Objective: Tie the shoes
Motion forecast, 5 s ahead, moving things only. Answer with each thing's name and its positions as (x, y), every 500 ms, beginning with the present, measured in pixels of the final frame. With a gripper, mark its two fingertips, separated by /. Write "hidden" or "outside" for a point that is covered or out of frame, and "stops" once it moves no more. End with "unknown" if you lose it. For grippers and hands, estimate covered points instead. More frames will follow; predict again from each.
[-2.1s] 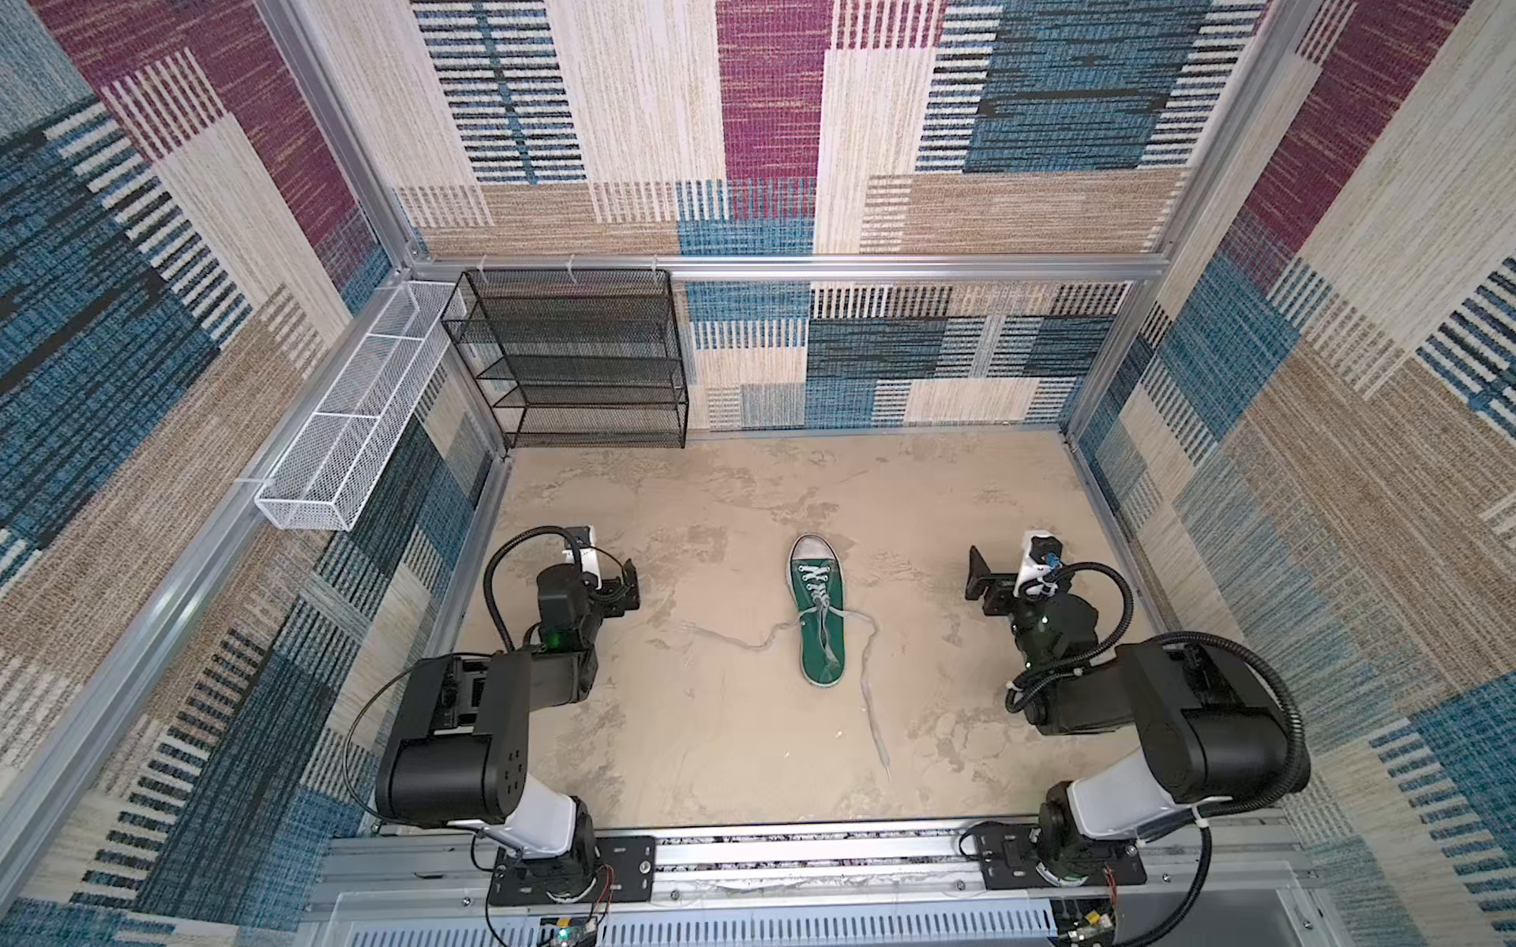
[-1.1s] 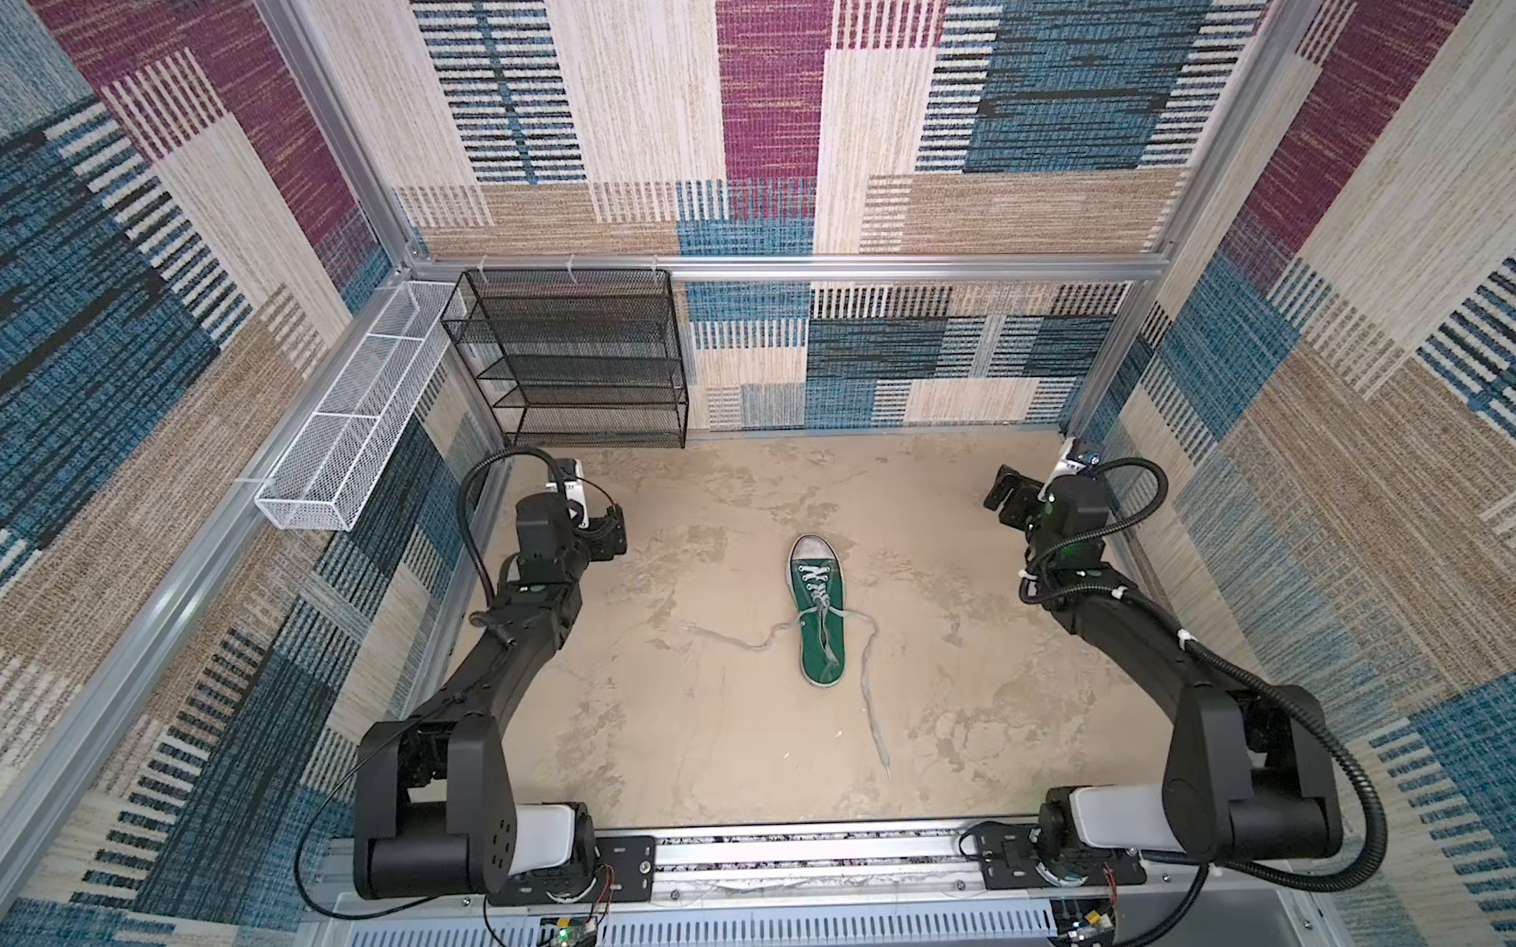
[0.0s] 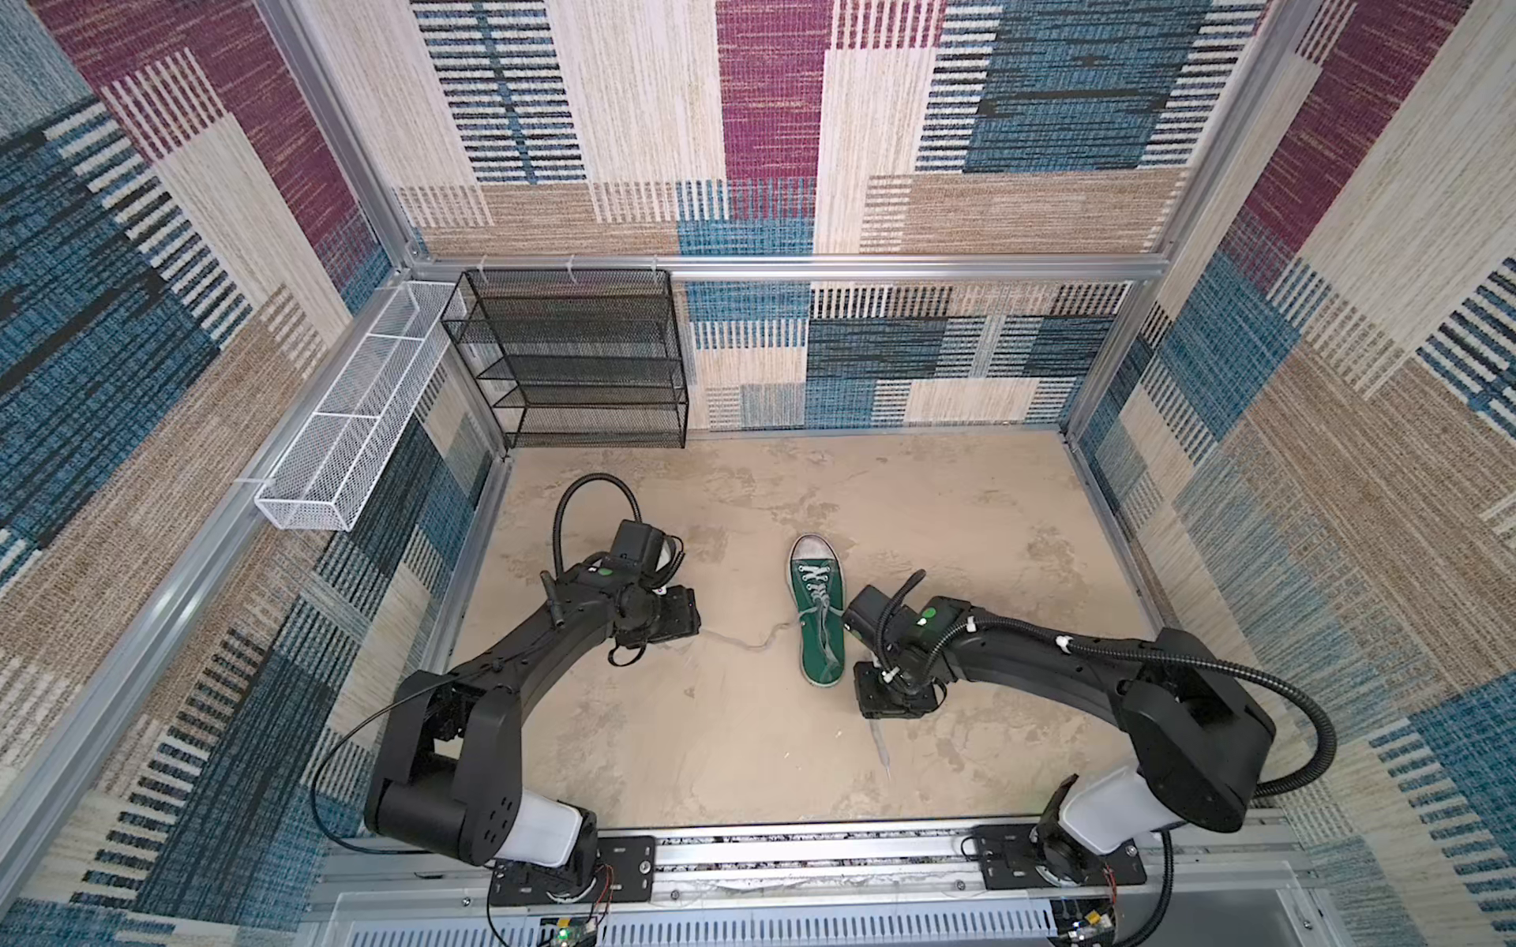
robot's left gripper: (662, 631)/(698, 623) (668, 633)/(704, 625) (670, 627)/(706, 619) (671, 622)/(706, 614) (667, 625)/(703, 617) (659, 639)/(697, 631) (661, 644)/(698, 636) (696, 598)/(723, 594) (756, 583)/(775, 587) (750, 575)/(767, 581) (763, 578)/(765, 580)
robot's right gripper: (864, 713)/(885, 713) (876, 718)/(884, 718) (910, 679)/(910, 679) (901, 564)/(901, 564) (798, 549)/(798, 549) (743, 560)/(758, 566) (760, 550)/(784, 548) (828, 580)/(846, 573) (864, 582)/(883, 577) (879, 586)/(899, 582) (885, 582)/(905, 579)

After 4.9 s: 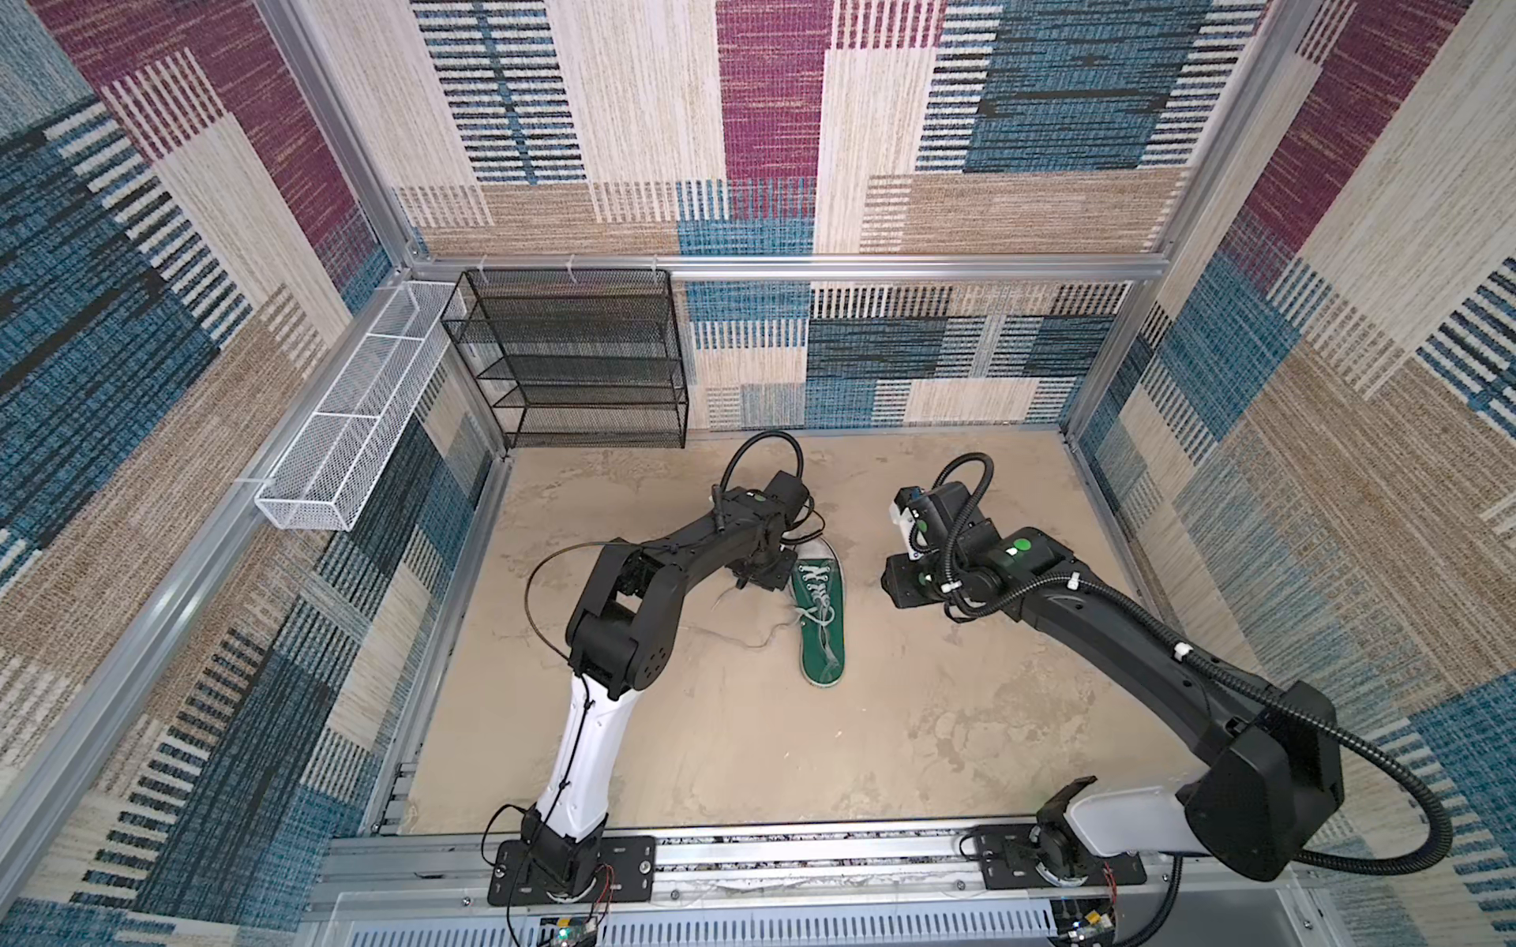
robot's left gripper: (756, 577)/(769, 583) (795, 559)/(795, 559) (861, 494)/(861, 494) (796, 504)/(796, 504) (781, 509)/(781, 509) (816, 486)/(816, 486) (806, 488)/(806, 488) (770, 534)/(770, 534) (749, 545)/(768, 550) (714, 575)/(731, 579) (704, 628)/(722, 631)
robot's right gripper: (884, 583)/(905, 579) (891, 585)/(912, 582) (911, 577)/(933, 575) (914, 576)/(936, 574) (894, 587)/(917, 584) (835, 584)/(863, 578) (818, 577)/(851, 575) (836, 584)/(869, 584) (834, 580)/(867, 581) (853, 572)/(886, 574) (865, 578)/(898, 580)

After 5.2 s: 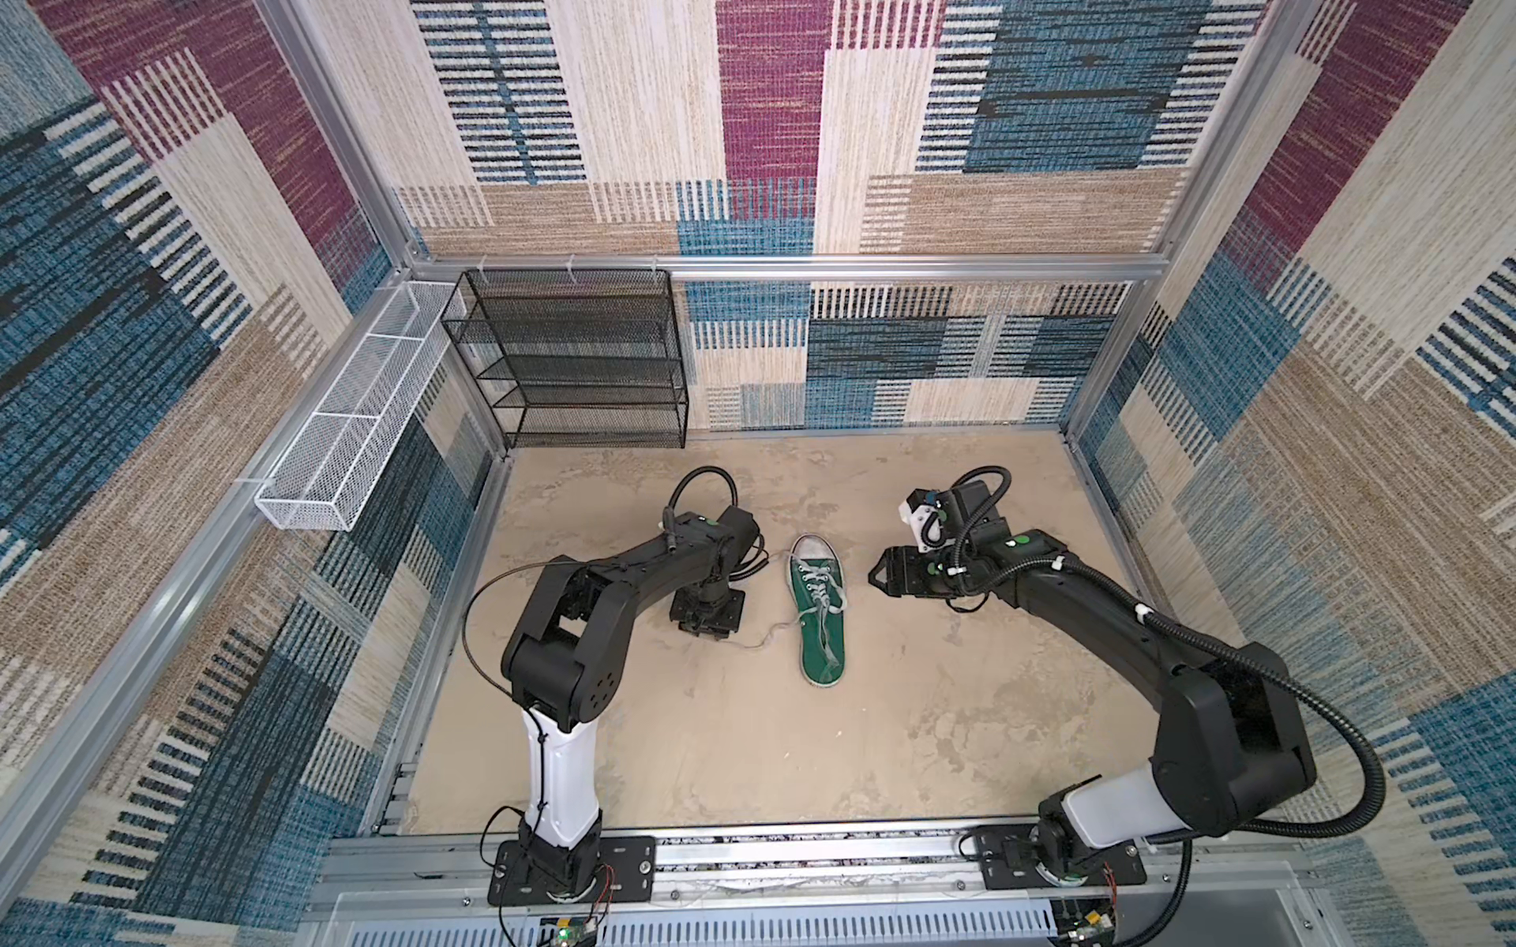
robot's left gripper: (700, 634)/(717, 637) (710, 636)/(711, 636) (785, 509)/(785, 509) (871, 493)/(871, 493) (915, 547)/(936, 554) (883, 500)/(905, 506) (802, 544)/(821, 548) (785, 565)/(803, 568) (779, 564)/(797, 566) (767, 566)/(785, 567) (761, 565)/(778, 566)
robot's right gripper: (871, 578)/(904, 580) (876, 576)/(909, 577) (895, 575)/(928, 579) (922, 585)/(955, 594) (931, 589)/(965, 600) (942, 596)/(970, 607) (908, 596)/(929, 603) (902, 591)/(917, 595) (904, 581)/(924, 586) (898, 594)/(914, 597) (908, 589)/(908, 589)

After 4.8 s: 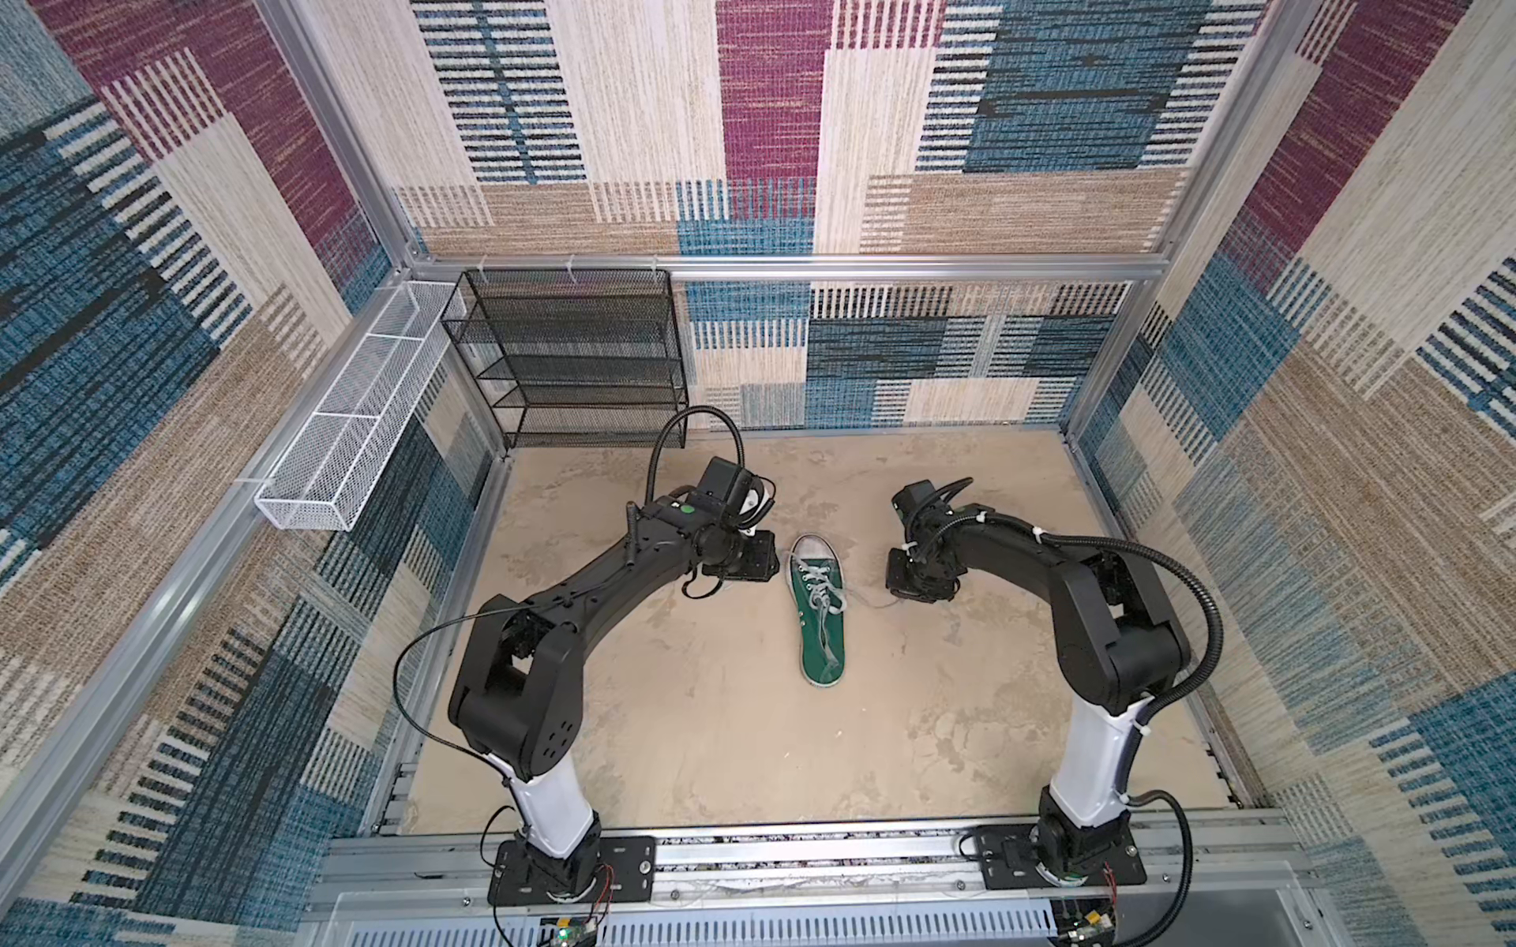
robot's left gripper: (761, 568)/(778, 569) (760, 562)/(778, 562) (760, 562)/(778, 563) (758, 568)/(776, 569) (757, 570)/(774, 571) (755, 572)/(773, 573) (755, 572)/(772, 572) (757, 570)/(774, 571) (776, 590)/(792, 590) (794, 600)/(809, 599) (801, 601)/(816, 599)
robot's right gripper: (900, 594)/(909, 596) (932, 578)/(932, 578) (933, 583)/(945, 588) (934, 578)/(950, 573) (913, 603)/(924, 592) (914, 608)/(924, 597) (915, 613)/(917, 611) (895, 578)/(895, 578) (880, 591)/(880, 591) (875, 585)/(875, 585) (869, 585)/(869, 585)

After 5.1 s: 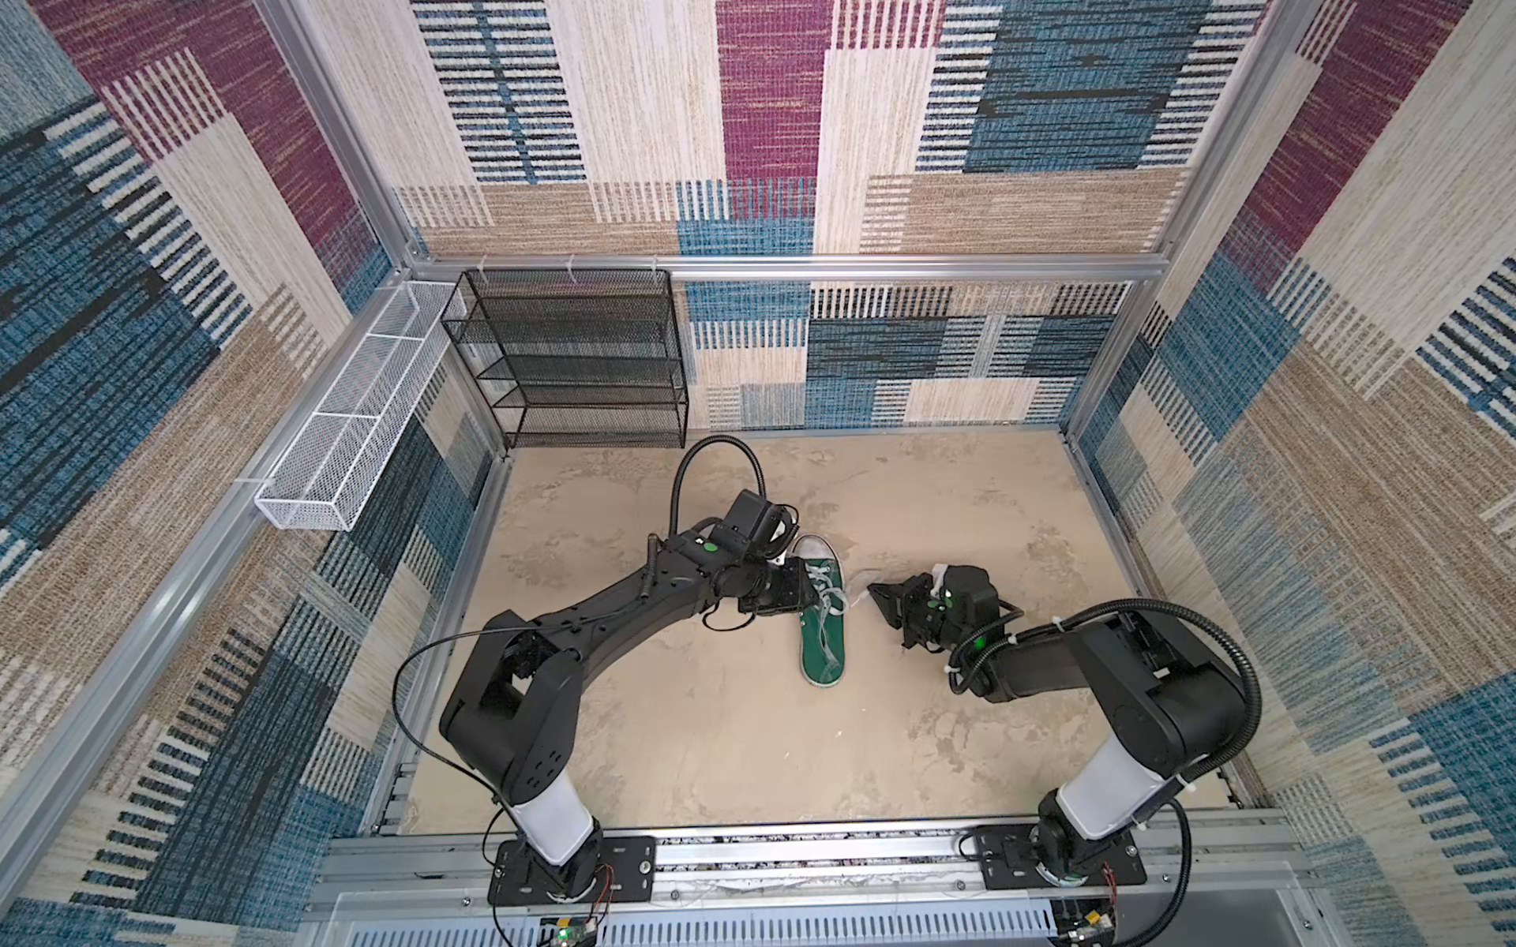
robot's left gripper: (803, 602)/(818, 600) (809, 602)/(823, 600) (810, 603)/(824, 600) (814, 608)/(828, 606) (816, 615)/(831, 613) (821, 616)/(836, 613) stops
robot's right gripper: (870, 587)/(870, 587) (861, 590)/(861, 591) (852, 583)/(852, 583) (844, 592)/(844, 592) (840, 598)/(840, 598) stops

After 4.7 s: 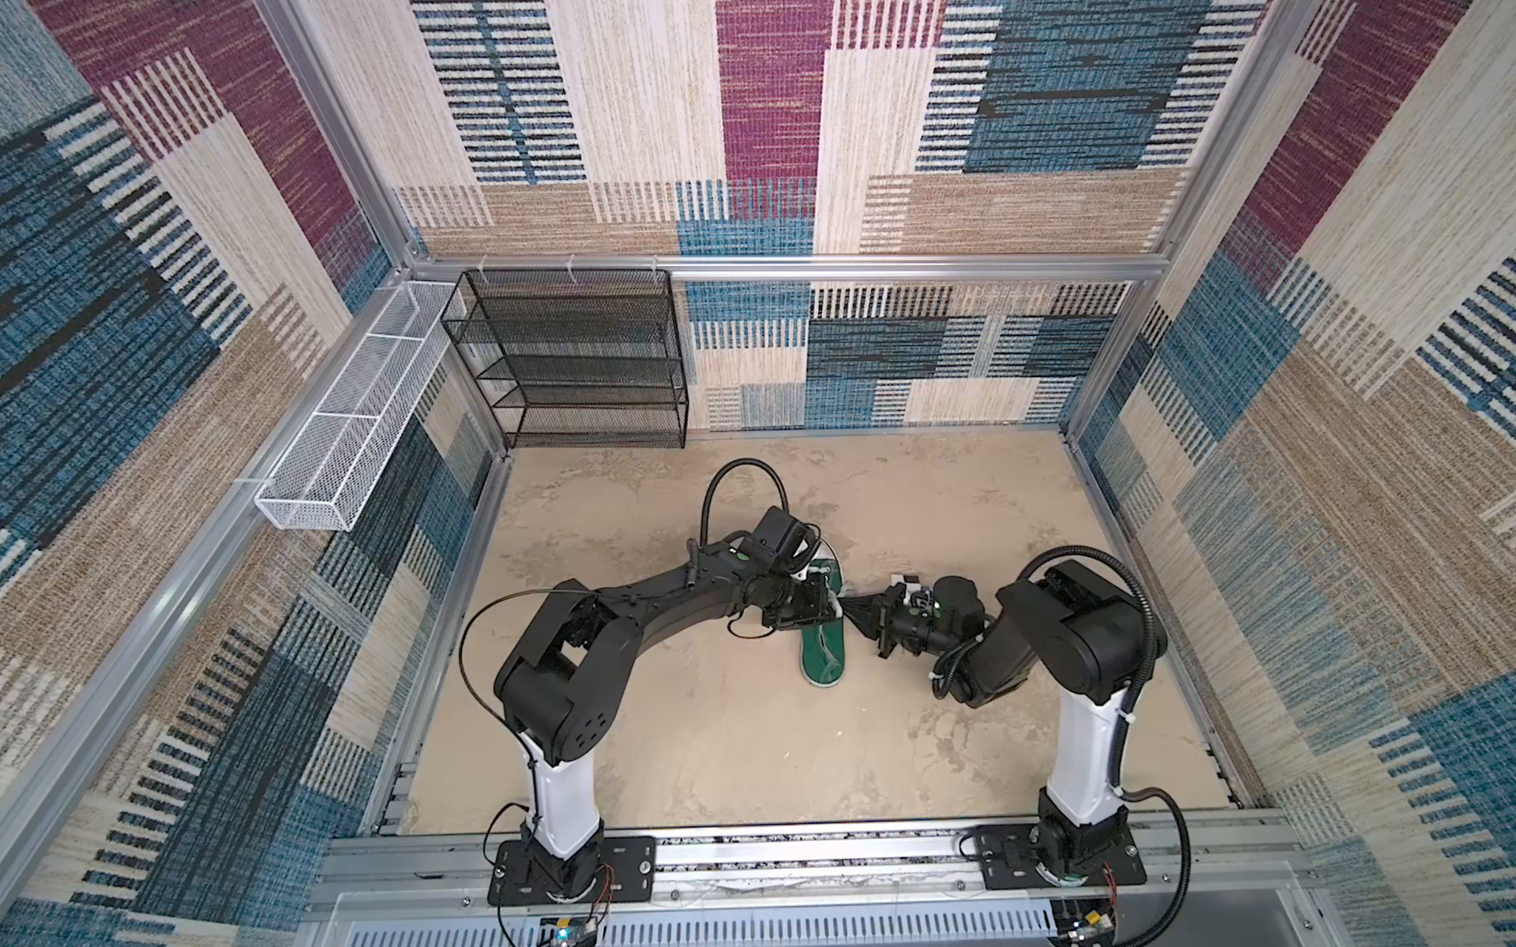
robot's left gripper: (828, 619)/(835, 618) (832, 617)/(833, 617) (826, 607)/(826, 607) (842, 537)/(842, 537) (848, 527)/(849, 527) (840, 531)/(842, 531) (759, 549)/(775, 547) (735, 563)/(753, 566) (746, 572)/(759, 575) (738, 575)/(739, 575) (683, 582)/(683, 582)
robot's right gripper: (836, 602)/(836, 602) (836, 601)/(836, 603) (857, 592)/(856, 610) (881, 561)/(897, 560) (847, 575)/(863, 563) (835, 542)/(835, 542) (840, 548)/(840, 547) (841, 549)/(841, 549) (843, 549)/(843, 549) (855, 558)/(855, 557) (891, 565)/(892, 565)

